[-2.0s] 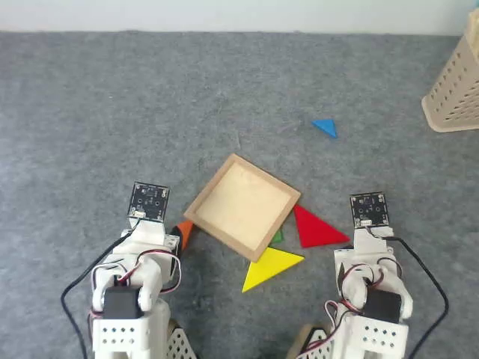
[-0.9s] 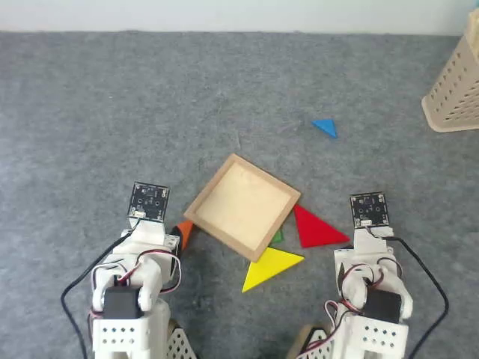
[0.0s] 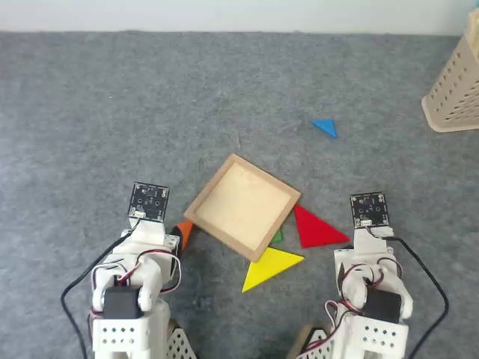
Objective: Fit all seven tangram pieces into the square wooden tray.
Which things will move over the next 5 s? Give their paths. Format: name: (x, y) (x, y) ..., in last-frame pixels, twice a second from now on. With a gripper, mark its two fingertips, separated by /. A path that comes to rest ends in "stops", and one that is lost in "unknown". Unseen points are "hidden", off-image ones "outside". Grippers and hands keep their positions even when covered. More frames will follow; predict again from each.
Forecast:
square wooden tray: (242, 207) (242, 207) (242, 207) (242, 207) (242, 207) (248, 198) (262, 174) (280, 163) (302, 170) (290, 191) (290, 190)
large red triangle: (315, 230) (315, 230) (315, 230) (315, 230) (315, 230) (315, 230) (315, 230) (315, 230) (315, 233) (312, 244) (312, 244)
green square: (266, 230) (266, 230) (266, 230) (266, 230) (266, 230) (266, 230) (265, 230) (265, 230) (265, 230) (260, 239) (260, 239)
right gripper: (356, 246)/(364, 245) (356, 246)/(364, 245) (360, 220)/(369, 220) (344, 202)/(355, 199) (301, 194)/(313, 188) (283, 186)/(297, 179) (300, 174)/(312, 171) (315, 169)/(326, 170) (335, 178)/(345, 179) (325, 200)/(336, 199) (320, 207)/(338, 200)

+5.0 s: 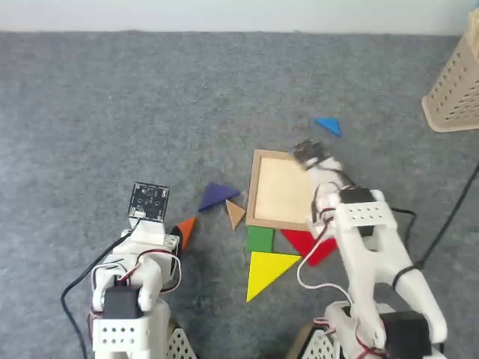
large red triangle: (312, 244) hidden hidden hidden hidden (308, 242) (309, 229) (304, 176) (288, 174) (278, 182) (280, 183)
right gripper: (320, 207)/(338, 200) (313, 226)/(332, 214) (307, 245)/(326, 228) (303, 252)/(322, 233) (303, 250)/(320, 232) (302, 249)/(318, 231) (300, 233)/(317, 216) (294, 180)/(315, 171) (277, 174)/(300, 168) (266, 179)/(290, 173) (267, 179)/(292, 173)

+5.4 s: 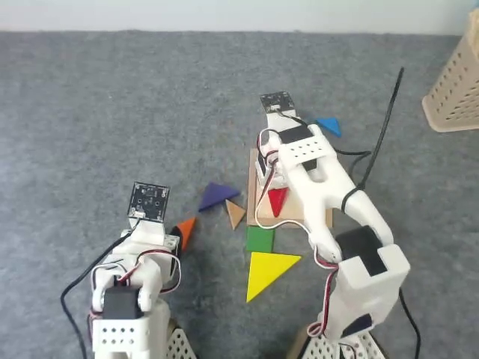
large red triangle: (281, 184) (281, 184) (277, 185) (270, 186) stops
right gripper: (269, 178)/(294, 172) (280, 173)/(300, 169) (286, 178)/(301, 175) (278, 185)/(291, 181) (266, 205)/(280, 196) (261, 251)/(269, 232) (261, 276)/(265, 251) (267, 274)/(273, 251) (279, 267)/(292, 249) (272, 263)/(290, 248) (256, 258)/(279, 247)

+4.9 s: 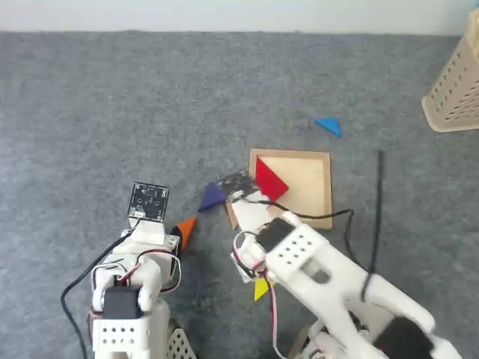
large yellow triangle: (272, 268) (276, 265) (313, 250) (323, 246) (324, 247) (324, 247) (329, 245) (336, 246) (334, 250) stops
right gripper: (256, 260)/(278, 247) (258, 250)/(283, 245) (291, 234)/(315, 231) (302, 228)/(326, 227) (305, 224)/(329, 227) (304, 223)/(327, 232) (309, 230)/(332, 236) (320, 237)/(343, 237) (315, 242)/(339, 236) (311, 245)/(335, 237) (307, 248)/(332, 239)

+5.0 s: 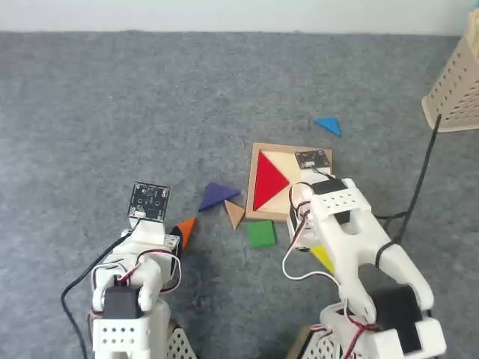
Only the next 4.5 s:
large yellow triangle: (334, 254) (333, 252) (333, 252) (334, 252) (334, 248) (329, 251) (324, 254) hidden hidden hidden
right gripper: (307, 248)/(332, 239) (306, 245)/(332, 236) (307, 245)/(332, 237) (308, 246)/(333, 239) (310, 241)/(334, 234) (306, 243)/(328, 233) (302, 245)/(322, 232) (301, 255)/(320, 240) (302, 268)/(318, 250) (302, 270)/(318, 252)

